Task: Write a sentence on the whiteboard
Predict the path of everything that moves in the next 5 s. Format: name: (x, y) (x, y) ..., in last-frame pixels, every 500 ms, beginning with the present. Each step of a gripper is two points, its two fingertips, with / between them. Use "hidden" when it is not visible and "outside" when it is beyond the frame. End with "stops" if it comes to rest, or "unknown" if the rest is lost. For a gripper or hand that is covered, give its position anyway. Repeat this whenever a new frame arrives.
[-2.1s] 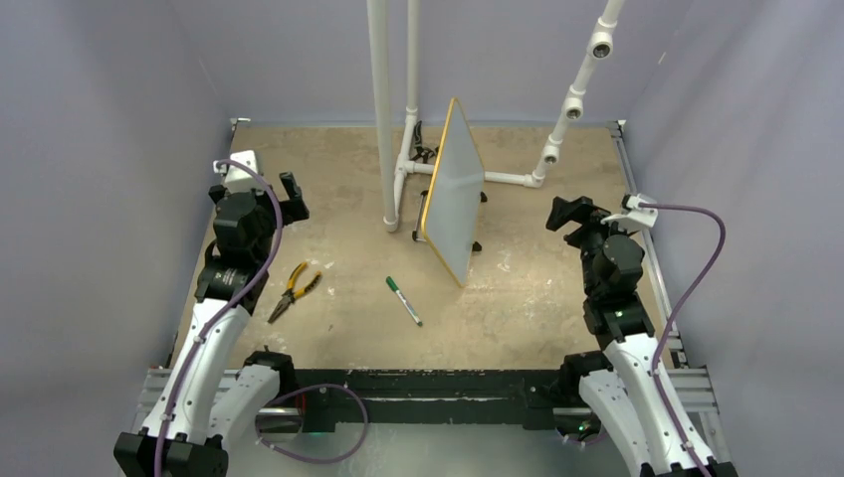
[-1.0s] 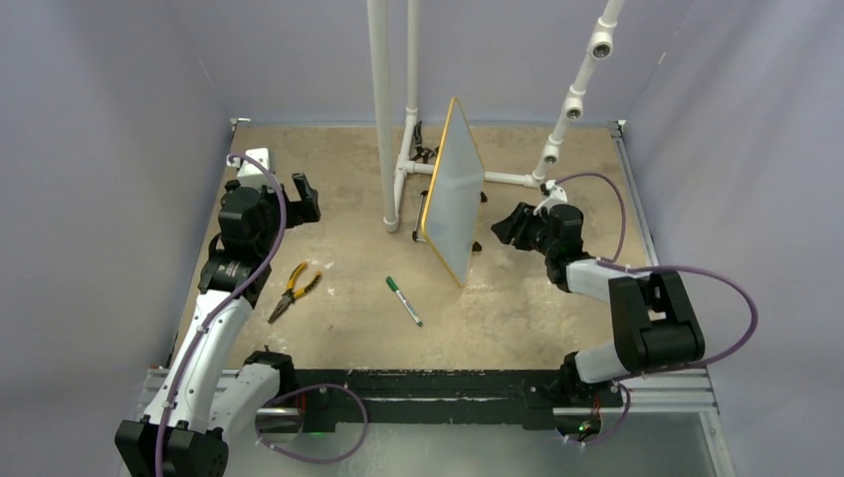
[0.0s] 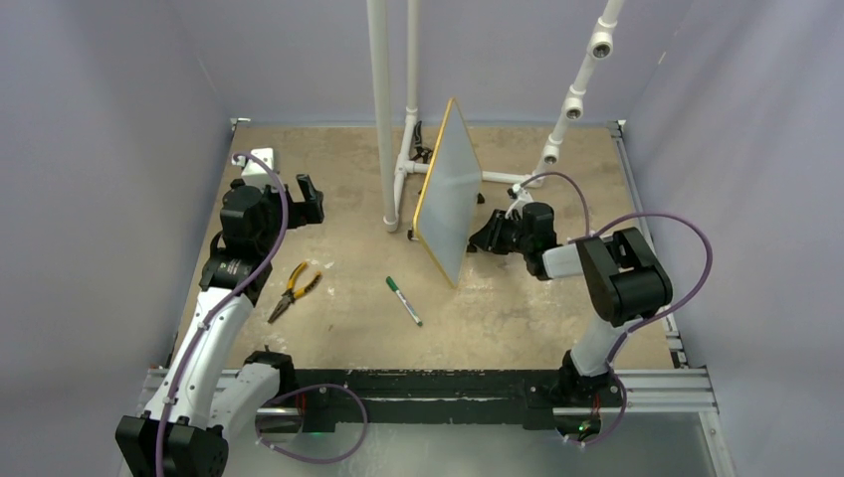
yellow-framed whiteboard: (448, 194) (460, 199) (467, 202) (467, 202) (466, 203) (466, 205) (457, 207) stops
robot's left gripper: (279, 195)/(321, 193) (279, 195)/(322, 193) (279, 195)/(321, 193) (278, 195)/(321, 193) (278, 196)/(321, 193) (278, 196)/(321, 193) (278, 196)/(321, 194) (279, 196)/(321, 194) (279, 196)/(322, 194) (293, 215)/(332, 214) (302, 219)/(339, 220)
robot's right gripper: (469, 238)/(475, 238) (460, 255)/(466, 255) (461, 258)/(472, 256) (452, 268)/(467, 265) (446, 262)/(457, 259) (442, 261)/(446, 260) (432, 261)/(435, 260) (427, 259)/(431, 258) (404, 279)/(423, 271) (397, 308)/(412, 299) (394, 307)/(404, 302)

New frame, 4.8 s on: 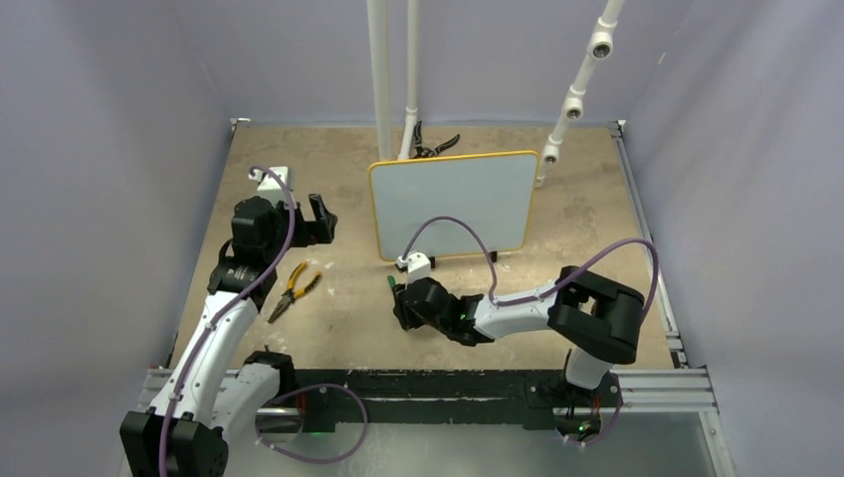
white marker pen: (404, 306) (404, 304) (409, 303) (411, 298) (411, 294) (411, 294) (414, 290) (416, 283) stops
green marker cap: (392, 283) (392, 282) (397, 279) (397, 273) (397, 269) (396, 271) (396, 265) (393, 260) stops
robot's left gripper: (297, 217)/(335, 217) (309, 220)/(345, 222) (333, 241)/(361, 240) (363, 267)/(380, 266) (388, 271)/(401, 271) (395, 265)/(398, 264) (397, 258)/(398, 258) (394, 251)/(394, 250) stops
robot's right gripper: (394, 310)/(405, 304) (399, 303)/(401, 303) (407, 302)/(408, 301) (409, 298)/(410, 297) (410, 293)/(411, 292) (408, 293)/(409, 293) (402, 298)/(422, 281) (405, 288)/(422, 275) (398, 280)/(409, 273) (400, 275)/(401, 274) (408, 281)/(409, 280)

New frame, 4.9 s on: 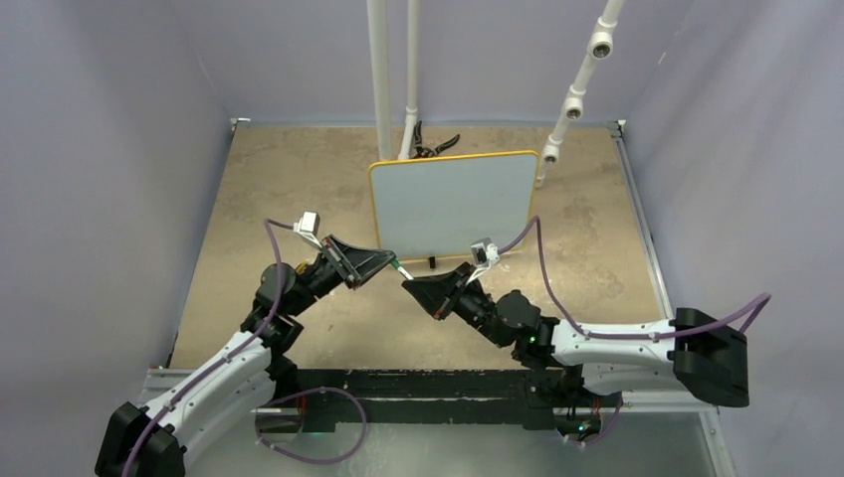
white marker pen: (417, 283) (429, 283) (442, 280) (445, 281) (446, 282) (435, 254) (422, 235) (411, 218) (405, 204) (402, 200) (401, 198)
green marker cap: (393, 261) (373, 236) (368, 273) (373, 287) (378, 291) stops
robot's left gripper: (391, 251)/(391, 250) (371, 230)/(371, 229) (364, 264)/(366, 263) (363, 289)/(371, 286) (352, 268)/(378, 261) (356, 209)/(379, 218) (371, 207)/(384, 216) (375, 203)/(384, 208) stops
robot's right gripper: (406, 279)/(407, 279) (422, 284)/(423, 283) (438, 280)/(439, 280) (439, 283)/(440, 283) (440, 283)/(441, 283) (435, 251)/(437, 250) (418, 236)/(420, 235) (406, 220)/(408, 219) (400, 204)/(402, 203) (398, 199)/(399, 199) (396, 196)/(398, 195)

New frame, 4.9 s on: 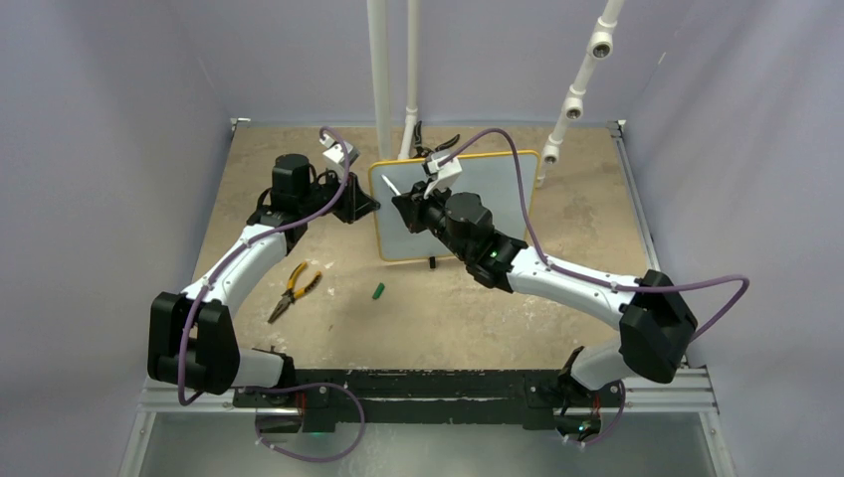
white marker pen: (401, 198) (401, 198) (405, 202) (410, 205) (410, 204) (406, 205) (402, 206) (405, 207) (412, 211) stops
robot's right gripper: (396, 196)/(398, 195) (397, 197)/(399, 196) (400, 211)/(402, 210) (405, 205)/(407, 204) (404, 202)/(405, 202) (402, 202)/(404, 202) (398, 203)/(399, 203) (401, 205)/(403, 205) (407, 208)/(408, 207) stops

